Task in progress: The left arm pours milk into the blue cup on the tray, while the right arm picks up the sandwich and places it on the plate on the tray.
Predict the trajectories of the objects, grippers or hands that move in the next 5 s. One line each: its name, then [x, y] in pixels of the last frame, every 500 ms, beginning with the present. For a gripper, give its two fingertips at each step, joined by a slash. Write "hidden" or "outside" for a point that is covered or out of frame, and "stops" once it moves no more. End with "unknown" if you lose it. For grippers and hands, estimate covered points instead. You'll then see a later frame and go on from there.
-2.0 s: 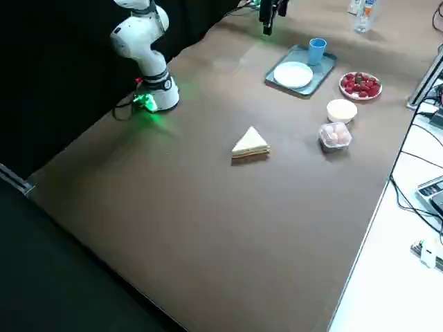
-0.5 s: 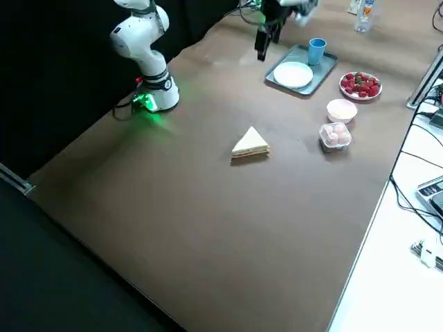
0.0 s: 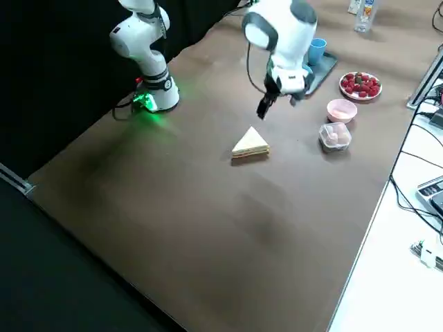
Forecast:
triangular sandwich: [251, 143] [249, 142] [247, 140] [248, 134] [261, 111] [275, 87] [285, 73] [291, 72] stops
left gripper: [262, 118]/[259, 113] [259, 129]/[256, 124] [255, 140]/[252, 136] [256, 143]/[253, 140] [270, 118]/[267, 115] [284, 93]/[282, 90] [295, 76]/[293, 74] [299, 74]/[297, 71] [303, 73]/[302, 69] [307, 73]/[305, 68] [310, 73]/[309, 67]

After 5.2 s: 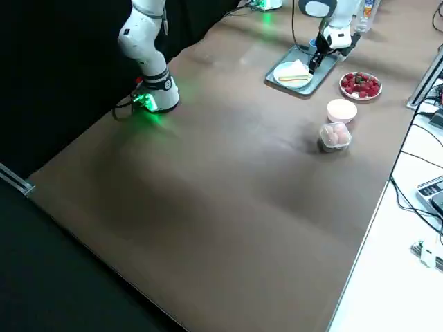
milk carton: [355, 5] hidden hidden hidden hidden hidden hidden [336, 8] [333, 15] [330, 21] [337, 17]
left gripper: [311, 73]/[310, 67] [298, 59]/[302, 49] [285, 46]/[295, 31] [275, 35]/[289, 16] [275, 36]/[290, 18] [274, 38]/[289, 20] [275, 39]/[289, 21] stops

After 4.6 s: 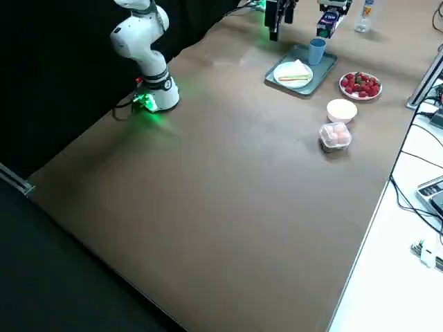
milk carton: [330, 22] [338, 16] [346, 11] hidden hidden hidden [354, 1] [354, 3] stops

